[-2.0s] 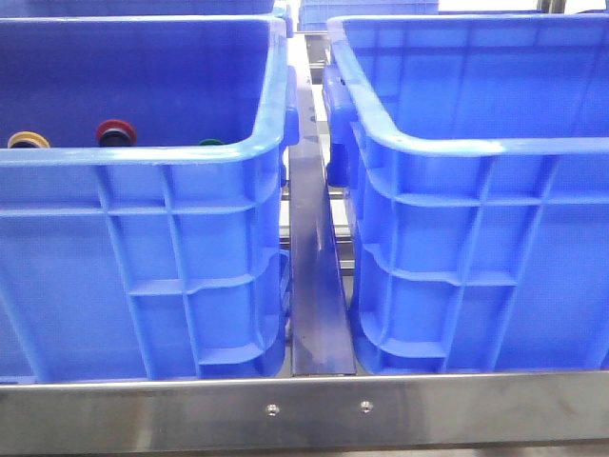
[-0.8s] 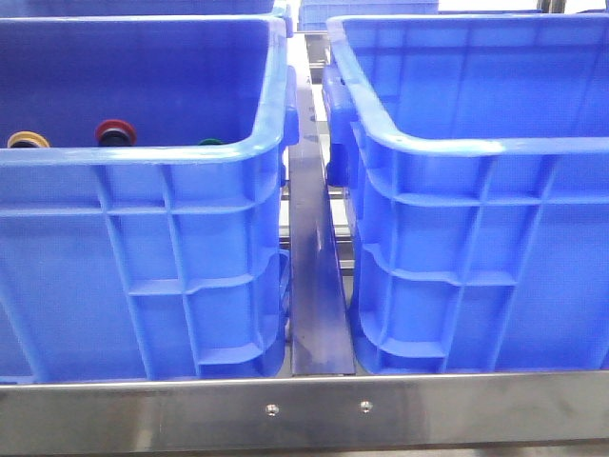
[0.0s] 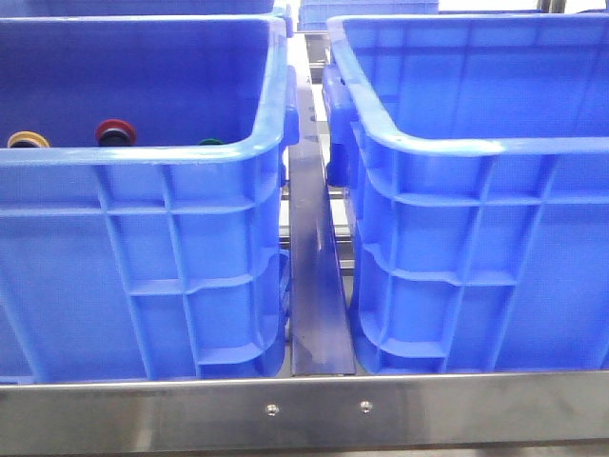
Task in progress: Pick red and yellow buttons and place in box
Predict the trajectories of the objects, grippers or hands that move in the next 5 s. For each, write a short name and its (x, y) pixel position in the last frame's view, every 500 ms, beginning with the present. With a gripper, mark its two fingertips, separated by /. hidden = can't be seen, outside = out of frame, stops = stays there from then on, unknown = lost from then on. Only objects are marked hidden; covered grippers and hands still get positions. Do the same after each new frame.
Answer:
left gripper: outside outside (36, 52)/(124, 41) (58, 112)/(141, 107) (80, 150)/(136, 148) outside outside outside outside outside outside

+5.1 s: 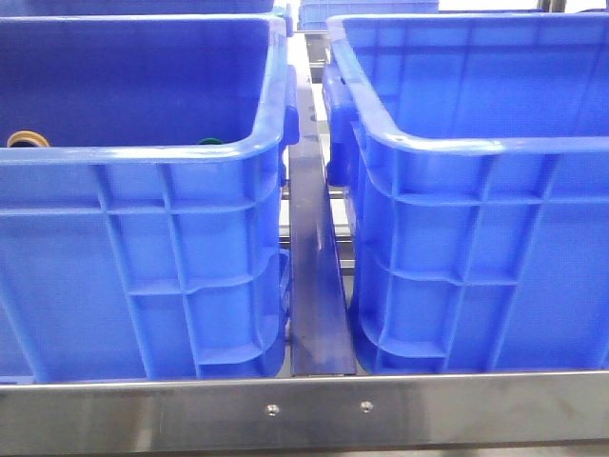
red push button: hidden hidden hidden hidden hidden hidden hidden hidden (544, 95) (512, 120) hidden
right gripper: outside outside outside outside outside outside outside outside (534, 80)/(561, 83) (497, 108)/(529, 111) (477, 125)/(516, 130)

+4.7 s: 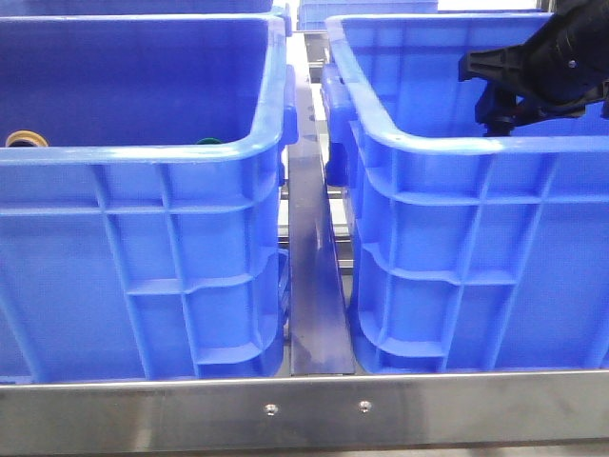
left gripper: outside outside outside outside outside outside outside outside (0, 62)/(8, 54) (1, 110)/(24, 105) (2, 159)/(40, 156)
right gripper: (481, 119)/(516, 123) (475, 129)/(516, 134) (463, 134)/(531, 140) outside outside outside outside outside outside outside outside

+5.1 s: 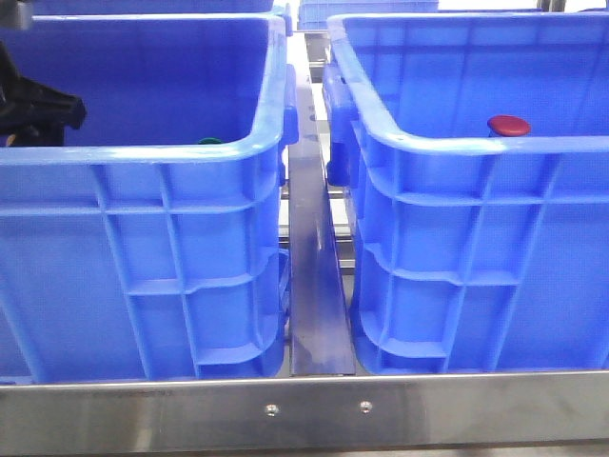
yellow push button: (28, 143) (23, 125) (19, 106) (49, 10) hidden hidden hidden hidden hidden hidden hidden
left gripper: (2, 169)/(44, 167) (1, 153)/(31, 151) (0, 137)/(18, 135) (30, 25)/(70, 19) outside outside outside outside outside outside outside

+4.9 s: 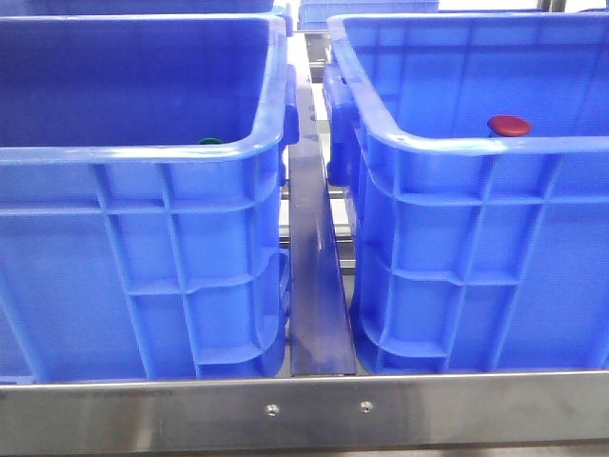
yellow push button: hidden hidden hidden hidden hidden (492, 8) (535, 46) (607, 112) (599, 123) stops

